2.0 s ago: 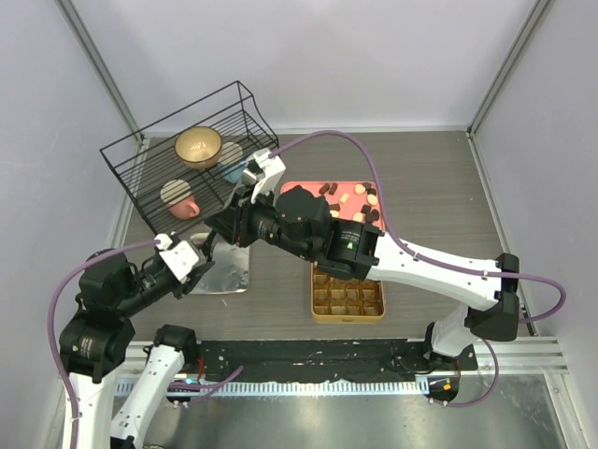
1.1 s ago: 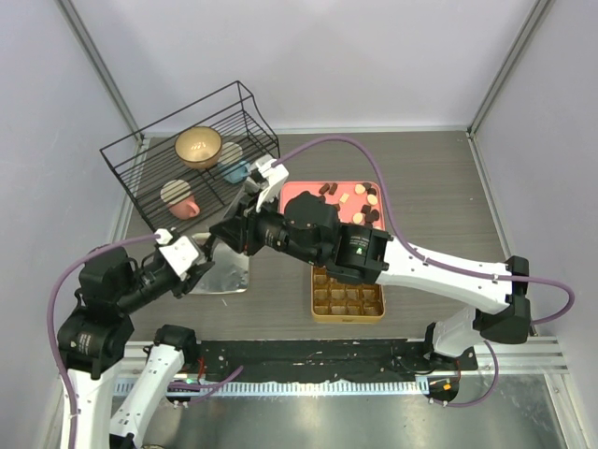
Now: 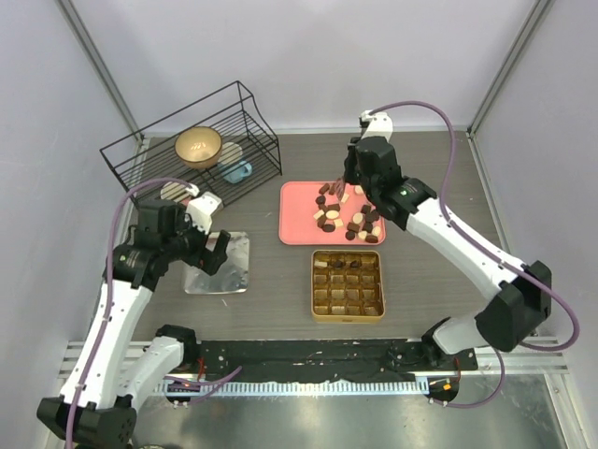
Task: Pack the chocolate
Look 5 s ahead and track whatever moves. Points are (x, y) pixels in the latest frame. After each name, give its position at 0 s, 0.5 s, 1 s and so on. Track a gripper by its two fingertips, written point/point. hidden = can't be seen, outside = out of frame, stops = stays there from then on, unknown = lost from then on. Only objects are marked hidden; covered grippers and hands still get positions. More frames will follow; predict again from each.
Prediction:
robot's left gripper: (197, 238)/(226, 256) (190, 254)/(219, 271) (181, 249)/(210, 265) (183, 245)/(212, 262) (183, 242)/(213, 258) stops
robot's right gripper: (349, 162)/(354, 162) (349, 162)/(353, 162) (345, 156)/(349, 156) (349, 161)/(354, 161) (349, 160)/(361, 160) (345, 162)/(359, 162) (345, 166)/(359, 165) (350, 168)/(365, 168) (352, 173)/(367, 171) (350, 174)/(367, 172) (339, 182)/(355, 179)

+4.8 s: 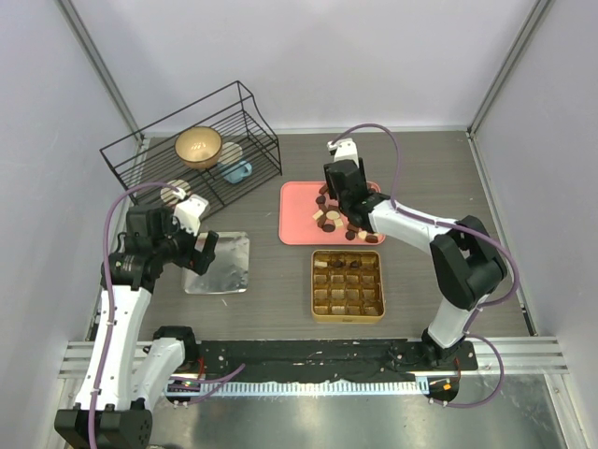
metal tongs: (340, 172) (342, 169) (347, 164) (357, 175) (366, 210) (370, 223) (371, 224) (351, 236) (310, 237) (276, 229) (269, 228)
white rectangular chocolate: (319, 214) (319, 214) (319, 214) (319, 214) (319, 214) (319, 214) (319, 214) (319, 214) (306, 215) (295, 213) (293, 212)
robot's left gripper: (185, 238)/(214, 255) (184, 239)/(213, 256) (184, 240)/(213, 257) (183, 239)/(212, 257) (184, 239)/(213, 258) (185, 243)/(213, 262) (185, 244)/(213, 263) (185, 245)/(213, 264) (189, 241)/(217, 260) (197, 241)/(223, 259) (220, 240)/(236, 267)
robot's right gripper: (339, 182)/(356, 179) (342, 182)/(351, 180) (346, 179)/(353, 178) (346, 184)/(353, 182) (358, 225)/(365, 224) (371, 233)/(378, 232) (366, 230)/(375, 230) (363, 228)/(377, 227) (356, 216)/(358, 215) (322, 197)/(334, 195) (326, 207)/(338, 207)

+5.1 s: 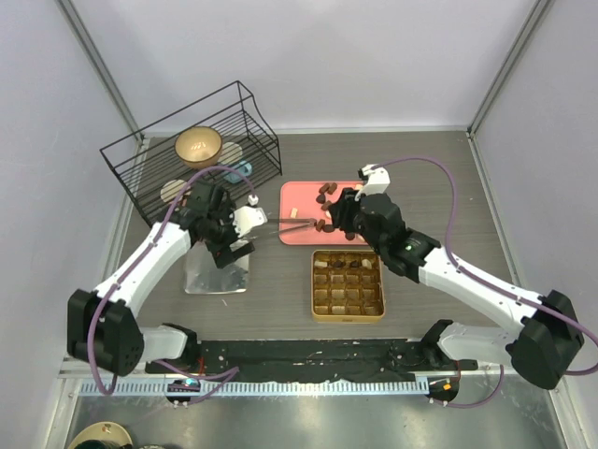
metal tongs: (269, 228) (269, 228) (269, 227) (271, 222) (288, 194) (304, 174) (304, 181) (304, 184) (305, 187) (307, 189) (315, 178)
robot's left gripper: (222, 231)/(234, 260) (234, 218)/(240, 247) (237, 229)/(240, 249) (240, 240)/(240, 241) (258, 212)/(258, 212) (282, 217)/(282, 217) (278, 230)/(278, 230) (278, 231)/(278, 232) (280, 237)/(280, 237) (280, 238)/(280, 239) (279, 216)/(279, 246)
robot's right gripper: (330, 207)/(342, 206) (337, 209)/(349, 208) (338, 209)/(349, 208) (339, 209)/(351, 207) (339, 208)/(355, 203) (325, 228)/(343, 203) (322, 203)/(335, 176) (315, 190)/(317, 167) (308, 190)/(310, 168) (293, 196)/(294, 186) (299, 182)/(300, 179)

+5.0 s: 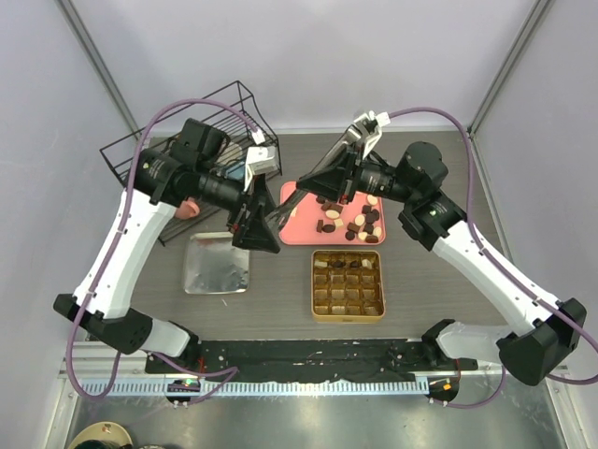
metal tongs: (315, 178) (330, 178) (335, 175) (336, 168) (333, 159) (333, 158) (338, 158) (340, 161) (342, 170) stops
robot's left gripper: (280, 218)/(280, 247) (206, 228)/(229, 261) (205, 242)/(230, 258) (204, 240)/(231, 254) (203, 243)/(229, 257) (203, 245)/(229, 258) (203, 246)/(229, 260) stops
robot's right gripper: (299, 183)/(300, 181) (319, 177)/(322, 175) (335, 172)/(339, 170) (335, 163)/(339, 161) (330, 153)/(335, 152) (329, 150)/(341, 149) (335, 150)/(347, 150) (334, 154)/(346, 154) (337, 167)/(348, 167) (337, 174)/(347, 174) (342, 170)/(349, 169)

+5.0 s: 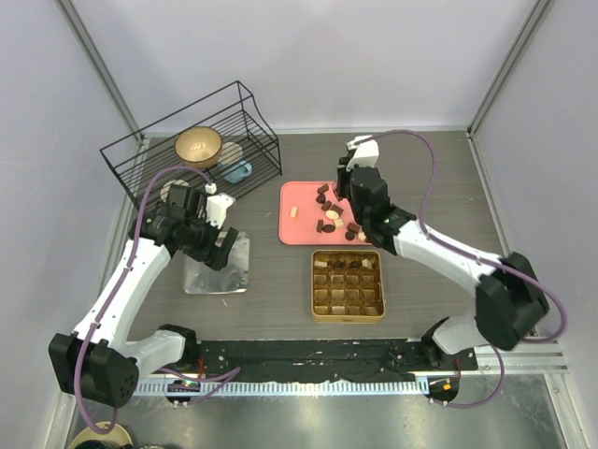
metal tongs: (345, 174) (351, 217) (351, 240) (349, 245) (341, 236) (322, 200) (304, 185) (294, 181) (297, 184) (299, 187) (306, 185)
brown rectangular chocolate: (338, 195) (339, 241) (338, 270) (338, 275) stops
robot's left gripper: (200, 248)/(226, 263) (195, 246)/(220, 262) (194, 246)/(219, 262) (194, 244)/(222, 261) (195, 241)/(223, 258) (194, 241)/(222, 258) (193, 240)/(222, 258) (192, 240)/(221, 257) (190, 239)/(219, 257) (187, 242)/(216, 260) (186, 243)/(216, 261)
robot's right gripper: (341, 169)/(348, 169) (348, 216)/(355, 214) (342, 243)/(349, 240) (339, 244)/(346, 241) (336, 244)/(350, 238) (314, 202)/(321, 199) (294, 178)/(306, 174) (289, 181)/(305, 176) (291, 182)/(304, 179) (290, 191)/(304, 188) (297, 192)/(304, 190)

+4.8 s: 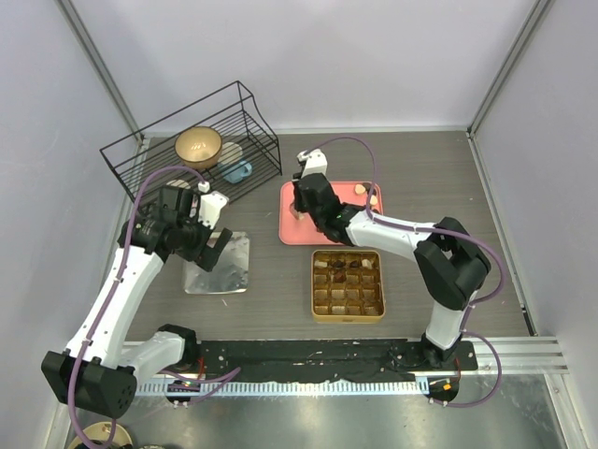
metal tongs: (301, 188) (315, 179) (364, 204) (375, 229) (373, 238) (370, 233) (360, 206) (341, 185) (332, 174) stops
white rectangular chocolate: (301, 216) (312, 204) (352, 230) (362, 266) (360, 275) (354, 277) stops
robot's right gripper: (296, 192)/(303, 190) (303, 182)/(310, 180) (360, 203)/(367, 202) (368, 234)/(375, 233) (364, 240)/(372, 239) (360, 240)/(370, 238) (352, 206)/(356, 206) (335, 180)/(340, 180) (334, 164)/(341, 165) (323, 163)/(339, 165) (323, 165)/(339, 166)

